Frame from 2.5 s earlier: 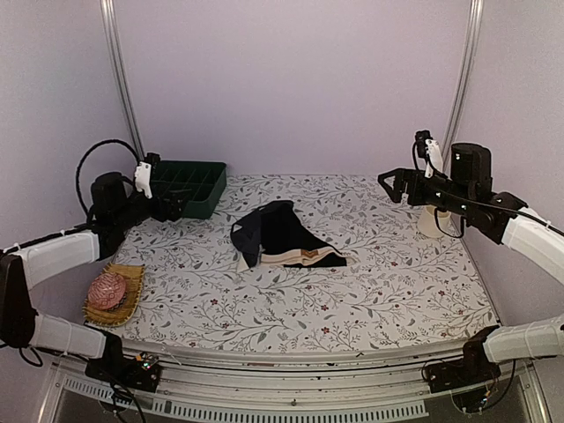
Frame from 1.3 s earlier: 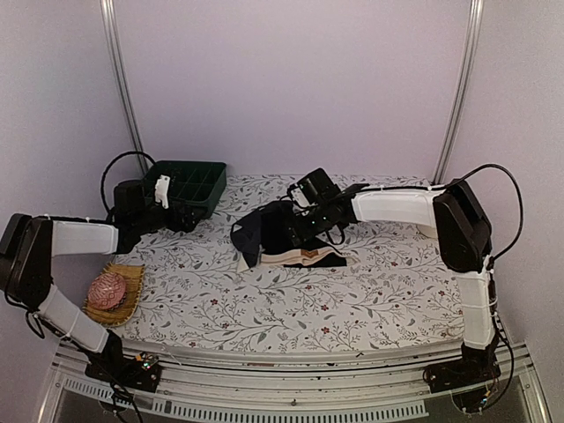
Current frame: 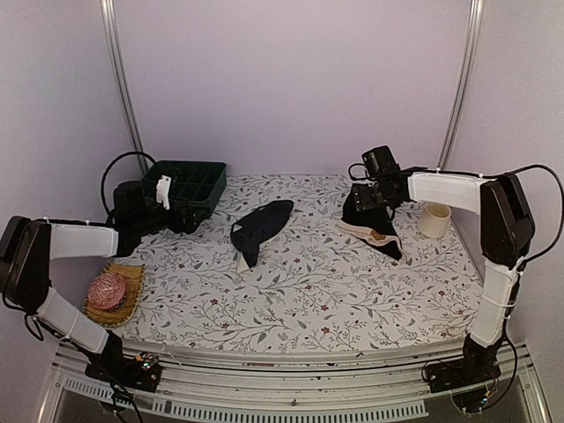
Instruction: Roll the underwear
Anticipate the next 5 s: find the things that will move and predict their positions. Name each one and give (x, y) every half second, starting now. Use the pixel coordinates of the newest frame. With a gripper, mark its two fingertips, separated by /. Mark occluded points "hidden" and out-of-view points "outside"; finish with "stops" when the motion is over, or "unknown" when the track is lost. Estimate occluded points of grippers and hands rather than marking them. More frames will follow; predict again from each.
navy underwear with cream waistband: (258, 229) (258, 229) (258, 229) (258, 229) (262, 244) (266, 263) (269, 272) stops
robot's left gripper: (189, 201)/(209, 210) (186, 202)/(208, 209) (184, 204)/(207, 209) (184, 204)/(207, 209) (185, 204)/(207, 209) (185, 203)/(207, 208) (193, 199)/(215, 206) (240, 206)/(254, 215) (245, 235)/(255, 240) (253, 242)/(260, 246) (257, 247)/(257, 247)
robot's right gripper: (356, 201)/(383, 196) (257, 247)/(280, 218) (246, 265)/(272, 245) (246, 266)/(260, 259) (261, 245)/(261, 244) (282, 292)/(282, 291) (282, 299)/(290, 259) (304, 254)/(329, 229) (309, 254)/(336, 231) (312, 252)/(340, 229) (313, 251)/(341, 229)

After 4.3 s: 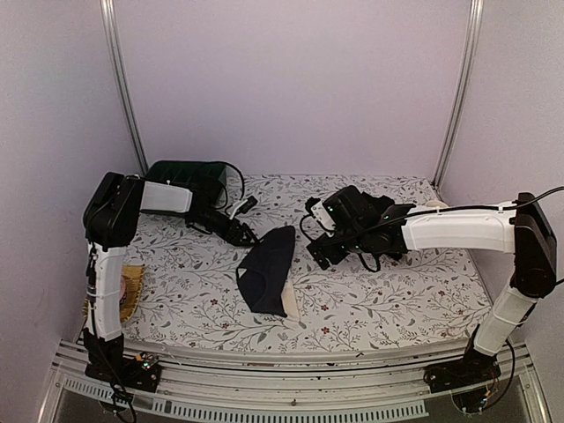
navy underwear with cream waistband: (269, 272) (269, 272) (257, 265) (242, 263) (238, 263) (238, 263) (246, 257) (258, 249) (264, 244) (260, 252) (260, 257)
robot's left gripper: (251, 241)/(258, 244) (257, 247)/(258, 247) (241, 231)/(241, 231) (211, 239)/(211, 239) (196, 236)/(213, 243) (195, 226)/(213, 234) (196, 227)/(214, 235) (197, 223)/(215, 232) (201, 210)/(220, 223) stops
robot's right gripper: (311, 253)/(339, 230) (313, 252)/(341, 229) (311, 252)/(339, 231) (277, 226)/(304, 211) (280, 240)/(302, 229) (277, 237)/(290, 232) (282, 236)/(282, 236) (294, 214)/(294, 214) (289, 215)/(290, 215) (280, 252)/(280, 252) (278, 262)/(278, 262)

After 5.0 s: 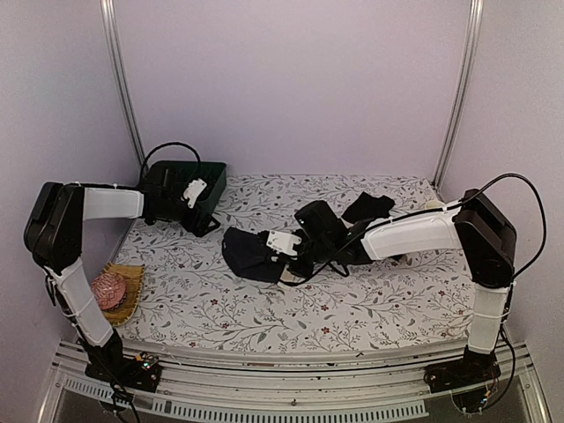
navy underwear with cream waistband: (260, 256) (259, 261) (259, 262) (259, 262) (259, 262) (260, 263) (260, 263) (260, 264) (260, 265) (261, 267) (263, 269)
robot's left gripper: (201, 209)/(219, 225) (201, 209)/(219, 225) (206, 203)/(224, 219) (232, 214)/(236, 217) (239, 229)/(239, 229) (233, 235)/(234, 236) (222, 220)/(237, 233) (211, 205)/(229, 225) (203, 207)/(221, 227) (204, 207)/(222, 228) (213, 218)/(223, 245)
robot's right gripper: (277, 261)/(278, 261) (279, 273)/(279, 272) (283, 302)/(284, 285) (272, 281)/(278, 267) (284, 259)/(292, 251) (287, 264)/(296, 259) (294, 261)/(305, 250) (265, 286)/(274, 258) (258, 286)/(264, 258) (261, 282)/(261, 281) (264, 293)/(265, 292)

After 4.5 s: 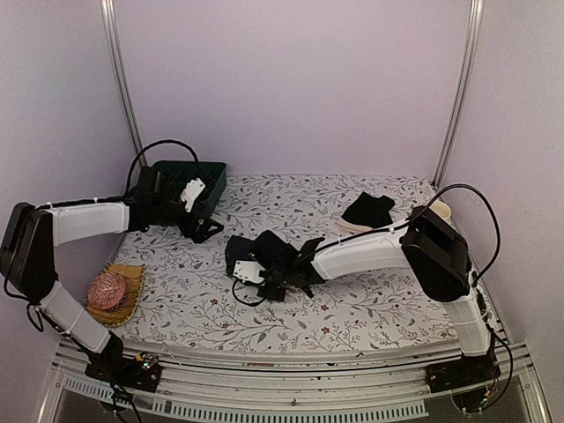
navy underwear with cream waistband: (261, 267) (263, 269) (266, 271) (268, 273) (267, 273) (269, 273) (277, 275) stops
robot's left gripper: (205, 207)/(222, 228) (214, 220)/(223, 247) (228, 241)/(228, 270) (247, 242)/(245, 271) (254, 251)/(253, 273) (257, 254)/(258, 273) (271, 266)/(272, 286) (273, 266)/(274, 285) (274, 271)/(274, 288) (271, 277)/(271, 293) (272, 278)/(272, 280)
robot's right gripper: (261, 283)/(261, 282) (265, 293)/(265, 293) (276, 280)/(276, 280) (272, 274)/(272, 273) (271, 273)/(271, 273) (277, 273)/(277, 273) (291, 280)/(292, 280) (286, 282)/(286, 282) (286, 284)/(287, 284) (282, 279)/(282, 279) (282, 280)/(282, 279)

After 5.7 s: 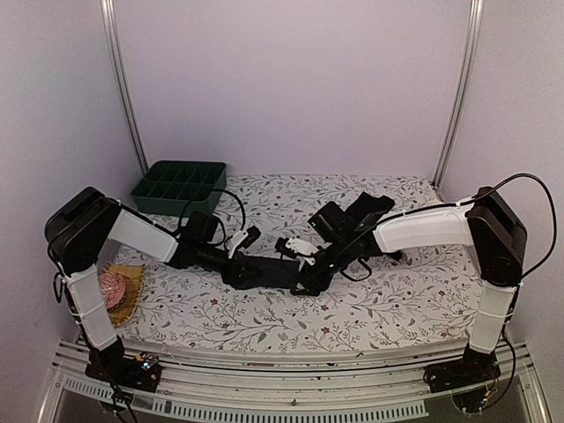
navy underwear with cream waistband: (268, 272) (264, 270) (264, 269) (268, 263) (264, 261) (261, 260) (258, 257) stops
robot's left gripper: (260, 273)/(260, 273) (256, 270)/(256, 270) (256, 267)/(256, 268) (257, 256)/(257, 257) (251, 257)/(252, 257) (247, 255)/(248, 255) (248, 258)/(248, 258) (238, 247)/(245, 250) (242, 239)/(245, 240) (258, 259)/(259, 260) (256, 256)/(258, 258)
robot's right gripper: (292, 293)/(300, 279) (295, 291)/(303, 278) (298, 282)/(299, 281) (303, 272)/(306, 270) (301, 267)/(308, 263) (293, 257)/(302, 252) (293, 251)/(303, 245) (294, 249)/(304, 243) (294, 248)/(304, 243) (296, 249)/(307, 243) (285, 236)/(293, 232)

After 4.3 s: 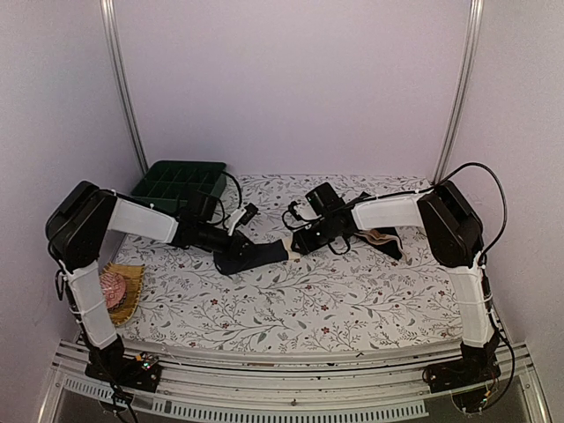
navy underwear with cream waistband: (256, 256) (257, 254) (258, 253) (259, 250) (259, 250) (259, 250) (257, 248) (259, 243) (262, 240) (272, 243) (281, 247)
robot's left gripper: (258, 250)/(259, 252) (256, 257)/(257, 258) (254, 255)/(258, 258) (250, 248)/(261, 255) (228, 211)/(243, 220) (213, 219)/(229, 226) (212, 217)/(228, 224) (213, 225)/(230, 230) (220, 238)/(237, 243) (233, 246)/(249, 253) (269, 275)/(276, 289)
robot's right gripper: (294, 248)/(304, 243) (294, 240)/(304, 235) (279, 244)/(286, 241) (283, 246)/(290, 244) (281, 229)/(302, 218) (293, 255)/(318, 237) (299, 253)/(326, 235) (299, 233)/(325, 219) (316, 227)/(345, 213) (322, 237)/(354, 222) (324, 240)/(355, 224)

